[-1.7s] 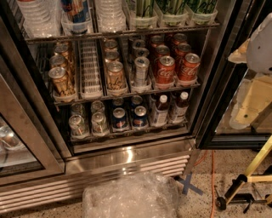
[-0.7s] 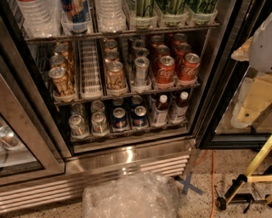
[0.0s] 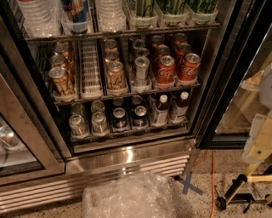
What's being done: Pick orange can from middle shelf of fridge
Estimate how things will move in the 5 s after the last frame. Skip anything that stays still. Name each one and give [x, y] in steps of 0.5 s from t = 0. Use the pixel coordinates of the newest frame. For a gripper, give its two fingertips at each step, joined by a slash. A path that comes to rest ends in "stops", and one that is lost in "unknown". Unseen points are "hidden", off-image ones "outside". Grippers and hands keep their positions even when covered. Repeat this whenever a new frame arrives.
robot gripper with yellow fingers: [242, 85]/[248, 161] [228, 101]/[242, 186] [219, 109]/[238, 203] [212, 114]/[232, 214] [219, 123]/[233, 216] [229, 136]/[240, 215] [231, 147]/[245, 208] [230, 153]/[247, 201] [229, 151]/[243, 200] [230, 153]/[237, 200] [228, 150]/[226, 198]

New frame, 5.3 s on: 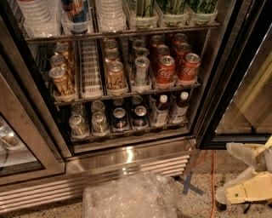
robot gripper with yellow fingers: [227, 146]/[217, 196] [228, 142]/[214, 192] [218, 151]/[205, 197] [203, 164]/[190, 205] [184, 175]/[173, 213] [171, 183]/[160, 216] [168, 184]/[156, 216] [159, 189]/[148, 216] [150, 185]/[138, 216] [144, 178]/[130, 216] [141, 176]/[126, 216]

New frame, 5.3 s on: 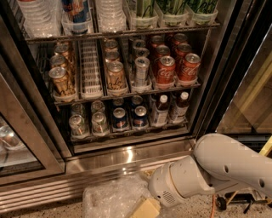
robot gripper with yellow fingers: [139, 175]/[124, 216] [151, 183]/[129, 216] [162, 192]/[134, 216] [178, 198]/[140, 216] [201, 200]/[149, 216] [196, 199]/[143, 216] [193, 200]/[140, 216] [187, 204]/[136, 216] [182, 209]/[132, 216] [182, 209]/[132, 216] [178, 206]/[132, 216]

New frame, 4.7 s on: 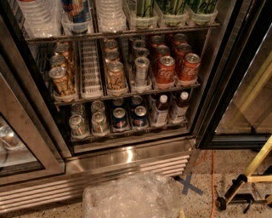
robot gripper with yellow fingers: [182, 209]/[132, 216] [176, 205]/[132, 216] [181, 208]/[148, 215] [194, 216]/[172, 210] [208, 216]/[193, 210] [201, 216]/[187, 209] [188, 216]/[177, 204] [178, 208]/[171, 196] [169, 198]/[164, 188] [167, 193]/[164, 184] [167, 192]/[165, 183]

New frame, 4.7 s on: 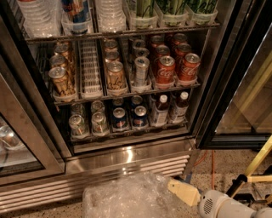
robot gripper with yellow fingers: [167, 192]/[164, 182] [167, 192]/[165, 183] [165, 189]/[163, 180] [163, 185]/[160, 175] [160, 180]/[158, 170] [154, 181]/[149, 172] [149, 180]/[143, 171] [143, 173]/[137, 164] [134, 155]/[126, 144] stops

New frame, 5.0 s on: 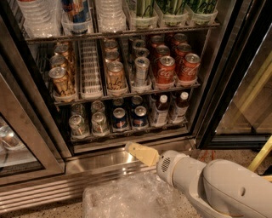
robot gripper with yellow fingers: [134, 156]/[126, 146] [128, 151]/[118, 142] [122, 146]/[110, 138] [118, 146]/[103, 139] [113, 146]/[97, 140] [121, 145]/[93, 143] [144, 147]/[85, 155] [148, 140]/[88, 153] [152, 138]/[91, 149] [152, 139]/[91, 150] [152, 140]/[91, 152]

